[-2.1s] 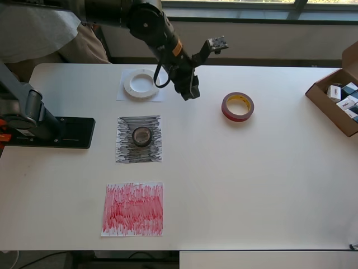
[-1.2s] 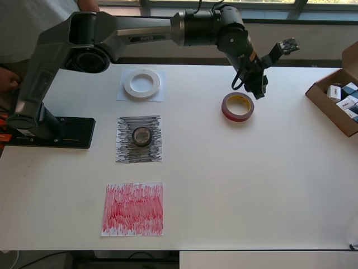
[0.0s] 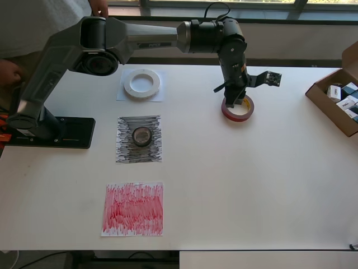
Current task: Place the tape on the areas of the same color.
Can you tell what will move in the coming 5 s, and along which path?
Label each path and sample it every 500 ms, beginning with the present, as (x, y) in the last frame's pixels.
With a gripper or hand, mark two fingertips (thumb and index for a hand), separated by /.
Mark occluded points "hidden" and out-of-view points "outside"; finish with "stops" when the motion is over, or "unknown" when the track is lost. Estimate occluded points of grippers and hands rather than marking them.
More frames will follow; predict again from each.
red tape roll: (238, 106) (238, 106) (238, 106) (238, 106) (237, 106) (238, 110) (230, 121) (189, 146) (148, 178) (140, 193) (133, 209)
human hand on the left: (22, 75)/(18, 81) (36, 64)/(30, 76) (46, 61)/(36, 72) (52, 59)/(42, 70) (54, 62)/(45, 71) (55, 62)/(46, 71) stops
human hand on the right: (96, 16)/(106, 19) (116, 18)/(121, 23) (127, 17)/(132, 21) (132, 14)/(135, 18) (135, 15)/(138, 19) (135, 13)/(138, 17) (135, 12)/(138, 16) (135, 13)/(139, 17) (137, 13)/(140, 18) stops
robot's right gripper: (240, 95)/(240, 100) (238, 108)/(237, 114) (239, 109)/(237, 115) (234, 111)/(232, 118) (233, 113)/(231, 119) (237, 115)/(236, 118) (235, 126)/(234, 130) (193, 155)/(193, 159) (133, 197)/(132, 201) (123, 201)/(123, 205) (131, 222)/(131, 226)

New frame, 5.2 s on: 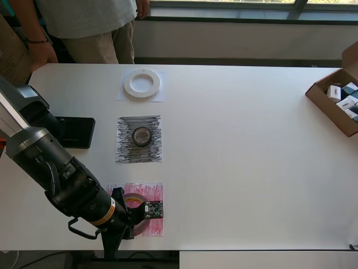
red tape roll: (130, 215) (132, 212) (134, 209) (135, 206) stops
robot's right gripper: (132, 228)/(132, 233) (136, 228)/(136, 232) (134, 224)/(134, 228) (138, 220)/(138, 224) (138, 218)/(138, 226) (138, 217)/(139, 227) (164, 161)/(166, 169) (142, 51)/(143, 52) (100, 56)/(100, 56) (85, 59)/(85, 60) (84, 71)/(84, 71)

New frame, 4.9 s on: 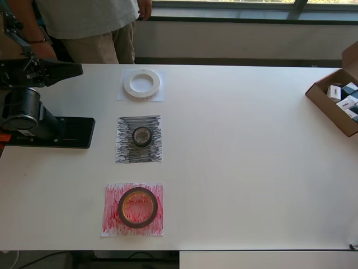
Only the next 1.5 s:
human hand on the left: (57, 64)/(48, 72) (57, 64)/(48, 72) (47, 66)/(39, 74) (35, 71)/(26, 78)
human hand on the right: (142, 16)/(144, 20) (136, 13)/(139, 17) (128, 13)/(133, 17) (104, 21)/(111, 26)
robot's right gripper: (80, 68)/(80, 68) (94, 80)/(94, 80) (96, 89)/(96, 89) (97, 90)/(97, 90)

